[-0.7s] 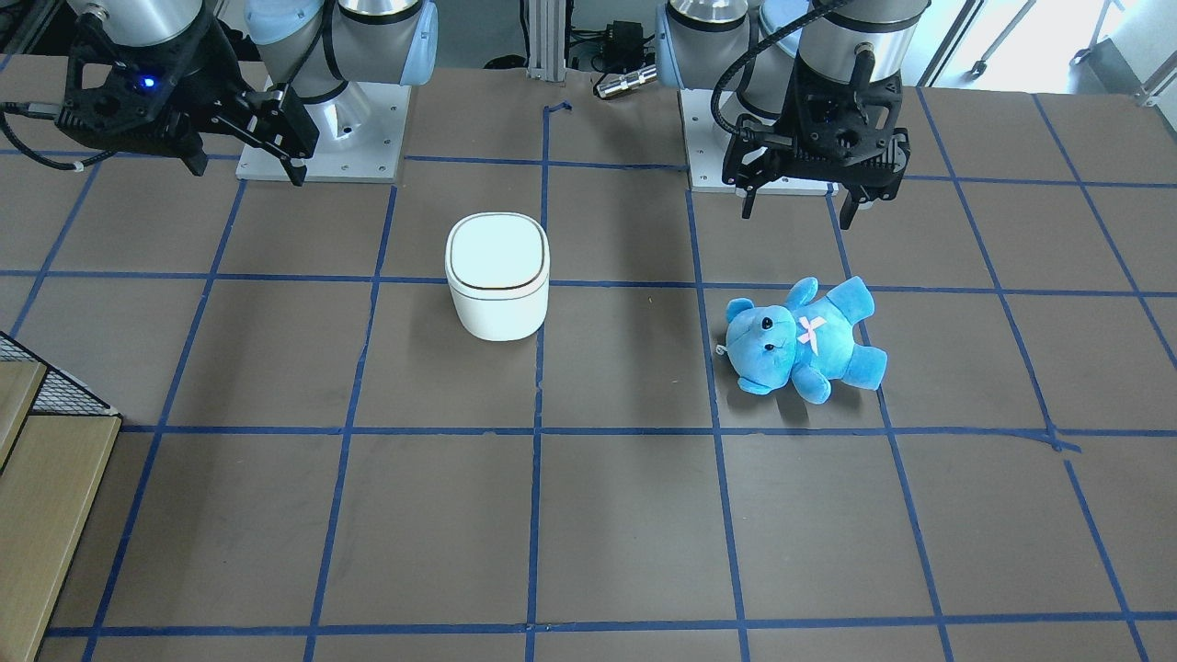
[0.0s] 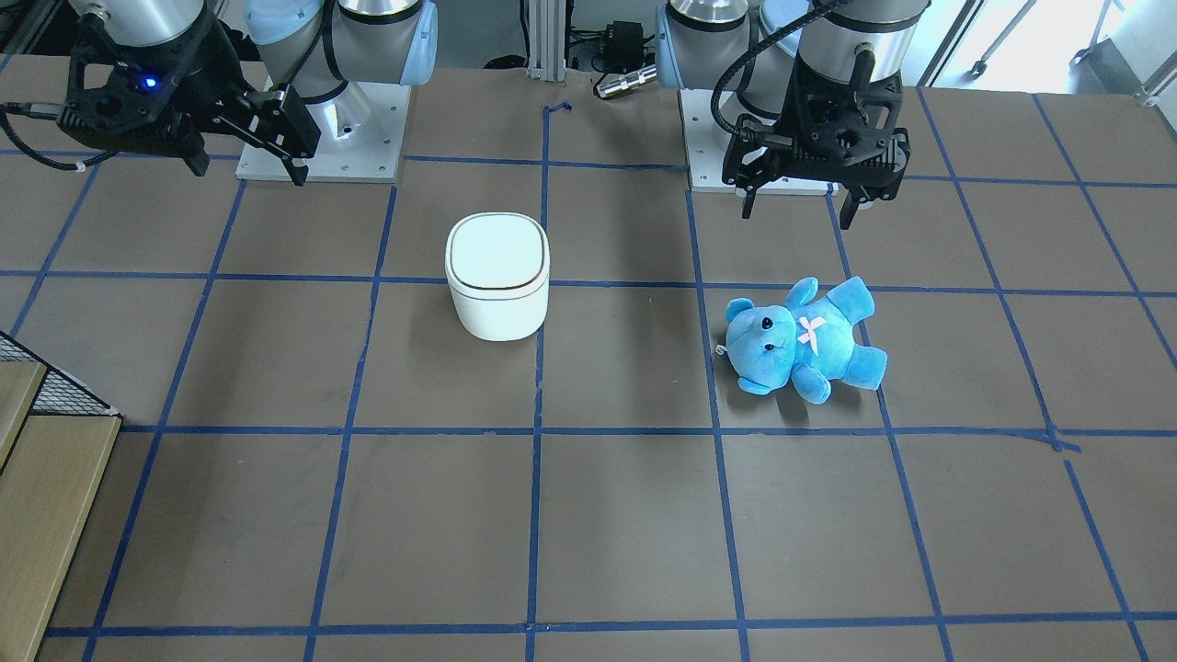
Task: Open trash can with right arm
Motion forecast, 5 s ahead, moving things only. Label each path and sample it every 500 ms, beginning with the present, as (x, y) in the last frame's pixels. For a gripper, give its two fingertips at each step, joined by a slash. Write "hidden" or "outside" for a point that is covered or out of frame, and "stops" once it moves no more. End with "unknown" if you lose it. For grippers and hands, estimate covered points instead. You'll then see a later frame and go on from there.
robot's right gripper: (298, 178)/(207, 168) (298, 178)/(207, 167) (297, 178)/(205, 167) (298, 180)/(205, 170) (300, 182)/(208, 173) (301, 180)/(209, 171) (306, 180)/(215, 171) (311, 179)/(220, 170) (363, 187)/(277, 178) (423, 214)/(349, 205) (435, 233)/(416, 230)

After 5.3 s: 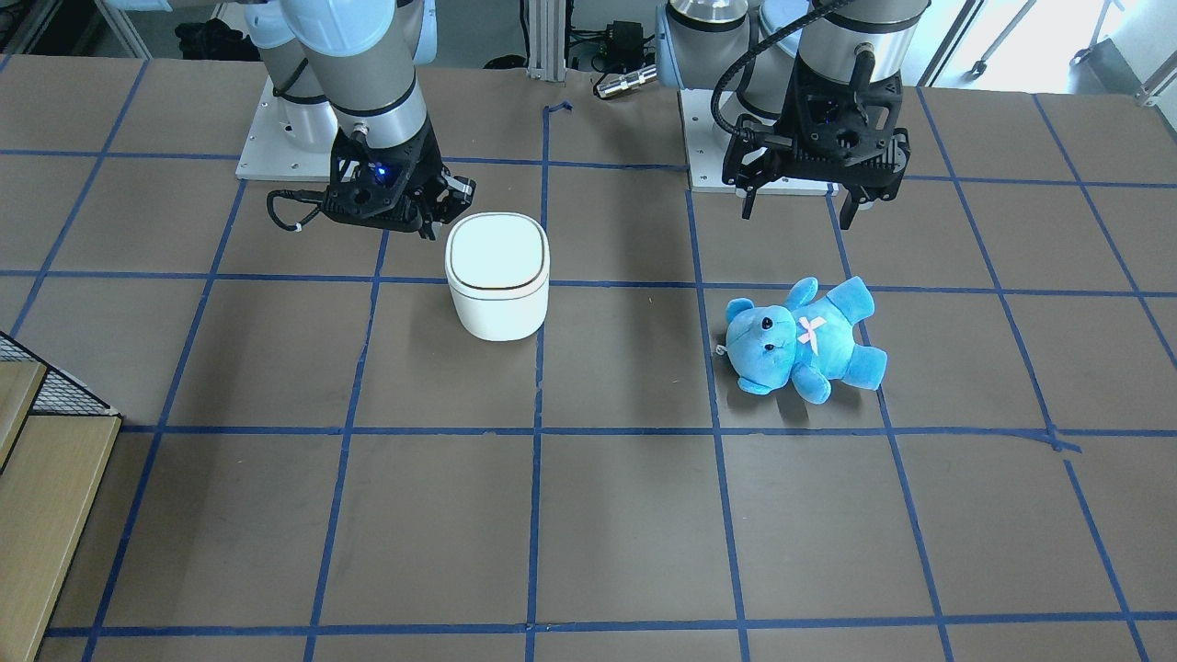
white trash can lid: (497, 250) (497, 250) (497, 250) (497, 250) (501, 246) (509, 238) (516, 230) stops
robot's right gripper: (437, 238)/(434, 237) (449, 242)/(449, 242) (455, 239)/(454, 239) (458, 241)/(458, 241) (459, 244)/(459, 244) (471, 254)/(438, 251) (454, 245)/(373, 233) (368, 232)/(279, 220) (324, 225)/(231, 212) (295, 217)/(201, 205) (290, 213)/(196, 201)

